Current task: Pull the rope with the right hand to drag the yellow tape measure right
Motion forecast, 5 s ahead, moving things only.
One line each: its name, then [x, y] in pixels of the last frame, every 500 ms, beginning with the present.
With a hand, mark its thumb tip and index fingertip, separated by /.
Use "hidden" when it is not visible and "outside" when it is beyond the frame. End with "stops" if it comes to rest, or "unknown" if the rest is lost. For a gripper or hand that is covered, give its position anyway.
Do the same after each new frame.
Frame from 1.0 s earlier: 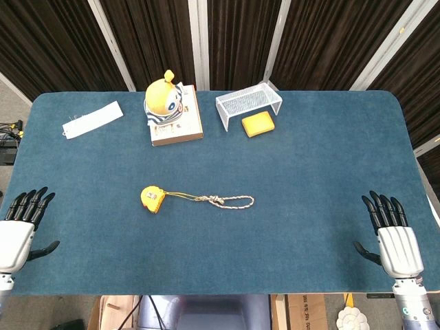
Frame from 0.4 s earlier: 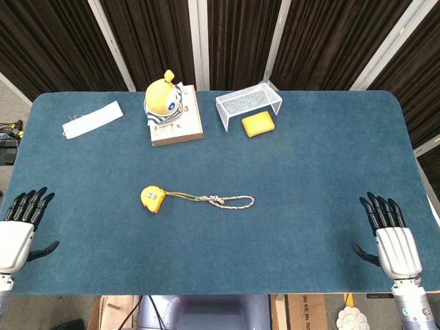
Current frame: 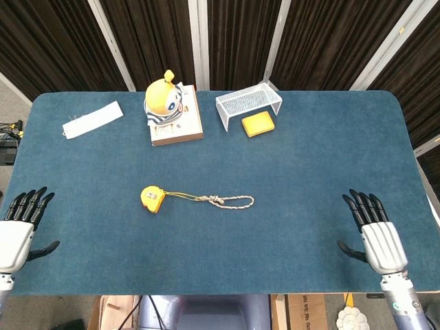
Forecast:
braided rope loop: [225, 201] [225, 201] [225, 201] [225, 201] [225, 201] [225, 201] [225, 201] [225, 201] [225, 201] [225, 201] [234, 199]
right robot hand: [338, 241]/[343, 195] [295, 220]/[289, 194] [261, 209]/[257, 195] [247, 204]/[245, 198] [249, 204]/[247, 200] [249, 204]/[247, 200] [247, 204]/[246, 200] [246, 204]/[246, 201] [246, 204]/[245, 201] [250, 204]/[250, 199] [265, 201]/[265, 197]

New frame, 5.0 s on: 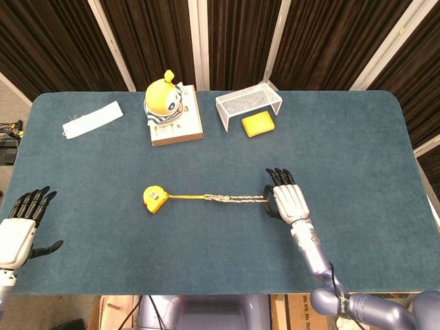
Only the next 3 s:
yellow tape measure: [155, 199] [173, 199] [196, 199] [229, 198] [261, 195] [285, 193] [294, 192]
braided rope loop: [234, 199] [254, 193] [278, 184] [313, 177] [347, 170] [371, 167] [368, 180]
right robot hand: [265, 201]/[265, 197] [286, 194]/[286, 189] [311, 181]/[311, 177] [345, 173]/[346, 169] [381, 164]/[384, 159] [405, 160]/[409, 155] [396, 166]/[410, 145]

